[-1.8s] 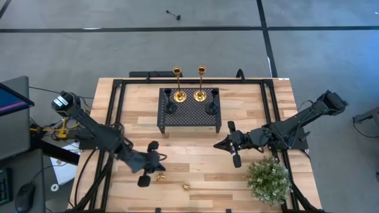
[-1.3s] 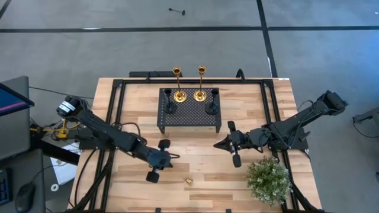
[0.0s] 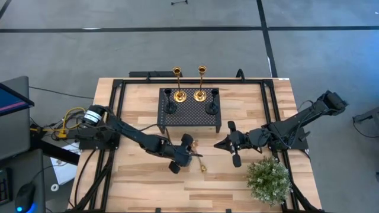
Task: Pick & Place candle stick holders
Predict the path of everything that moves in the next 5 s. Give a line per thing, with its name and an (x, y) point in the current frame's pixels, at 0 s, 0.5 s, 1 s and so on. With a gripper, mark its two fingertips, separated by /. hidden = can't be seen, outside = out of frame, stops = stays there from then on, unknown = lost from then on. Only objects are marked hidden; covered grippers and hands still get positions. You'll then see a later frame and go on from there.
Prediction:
short gold candlestick holder: (198, 156) (211, 156) (223, 155) (235, 156) (243, 163) (252, 170) (252, 169) (253, 168) (253, 167) (252, 165) (251, 163)
robot's right gripper: (214, 146)/(214, 146) (216, 150)/(216, 150) (222, 152)/(222, 152) (230, 153)/(229, 149) (239, 159)/(237, 152) (229, 155)/(228, 151) (229, 154)/(228, 151) (233, 162)/(232, 159) (233, 161)/(233, 159) (243, 163)/(243, 160) (241, 163)/(241, 161)

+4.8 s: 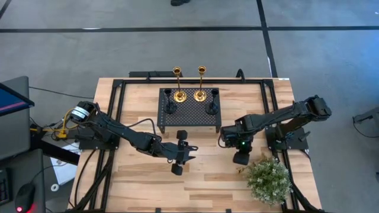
short gold candlestick holder: (252, 164) (250, 162) (250, 160) (248, 157) (246, 150) (245, 144) (244, 140) (244, 142) (241, 146) (233, 148) (221, 149)
robot's left gripper: (198, 150)/(197, 157) (198, 150)/(197, 157) (198, 150)/(197, 157) (198, 150)/(197, 157) (198, 150)/(197, 157) (198, 150)/(197, 157) (197, 150)/(196, 157) (197, 150)/(196, 157) (197, 150)/(196, 157) (193, 140)/(193, 146) (188, 142)/(188, 149)
robot's right gripper: (242, 163)/(243, 160) (240, 163)/(241, 161) (242, 163)/(243, 161) (247, 165)/(247, 163) (244, 161)/(244, 158) (238, 149)/(237, 142) (230, 147)/(229, 140) (230, 146)/(230, 143) (229, 148)/(229, 144) (218, 151)/(218, 148) (208, 158)/(207, 155)

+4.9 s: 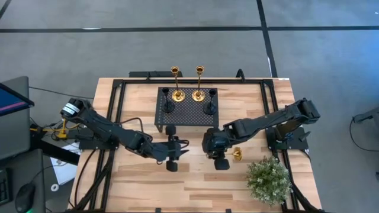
short gold candlestick holder: (223, 151) (213, 141) (211, 141) (204, 141) (202, 141) (201, 141) (201, 142) (200, 143) (201, 144) (196, 137) (193, 118)
robot's left gripper: (189, 141)/(189, 148) (185, 142)/(185, 148) (186, 141)/(187, 144) (192, 142)/(192, 147) (196, 137)/(195, 148) (200, 138)/(200, 148) (204, 137)/(203, 145) (204, 141)/(203, 141) (204, 141)/(204, 142) (200, 137)/(200, 137) (195, 114)/(195, 114)
robot's right gripper: (210, 158)/(209, 154) (202, 147)/(200, 142) (201, 145)/(200, 140) (194, 143)/(194, 138) (193, 142)/(193, 137) (193, 141)/(193, 137) (193, 141)/(193, 137) (193, 142)/(193, 137) (195, 142)/(195, 133) (219, 140)/(218, 136) (224, 143)/(224, 143)

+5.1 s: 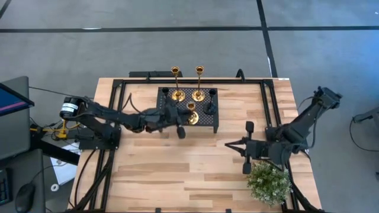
short gold candlestick holder: (192, 114) (190, 112) (189, 117) (186, 125) (191, 118) (189, 111) stops
robot's left gripper: (194, 110)/(194, 111) (191, 102)/(192, 103) (191, 108)/(191, 109) (187, 121)/(187, 122) (193, 111)/(193, 112) (191, 104)/(191, 105) (188, 104)/(189, 104) (188, 104)/(190, 105) (190, 104)/(192, 105) (189, 103)/(193, 105) (187, 106)/(195, 112)

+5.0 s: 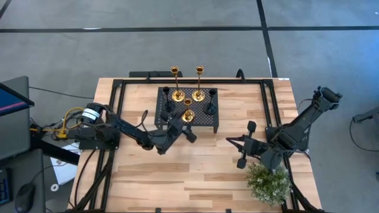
robot's left gripper: (187, 106)/(195, 112) (174, 118)/(182, 125) (163, 146)/(164, 147) (153, 145)/(153, 145) (158, 138)/(158, 138) stops
robot's right gripper: (226, 138)/(226, 138) (226, 139)/(226, 139) (223, 147)/(223, 147) (226, 147)/(226, 147) (234, 137)/(234, 137) (247, 131)/(247, 131) (248, 139)/(248, 139) (251, 138)/(251, 138) (255, 138)/(255, 138) (250, 142)/(250, 142) (247, 149)/(247, 149)

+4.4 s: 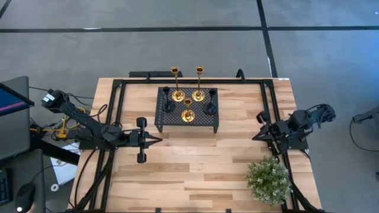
robot's left gripper: (160, 138)/(160, 138) (160, 138)/(160, 138) (160, 139)/(160, 139) (162, 130)/(162, 131) (152, 129)/(152, 129) (144, 131)/(144, 131) (146, 133)/(146, 133) (150, 142)/(150, 142) (152, 145)/(151, 145) stops
robot's right gripper: (253, 139)/(253, 139) (247, 148)/(247, 148) (246, 149)/(246, 149) stops

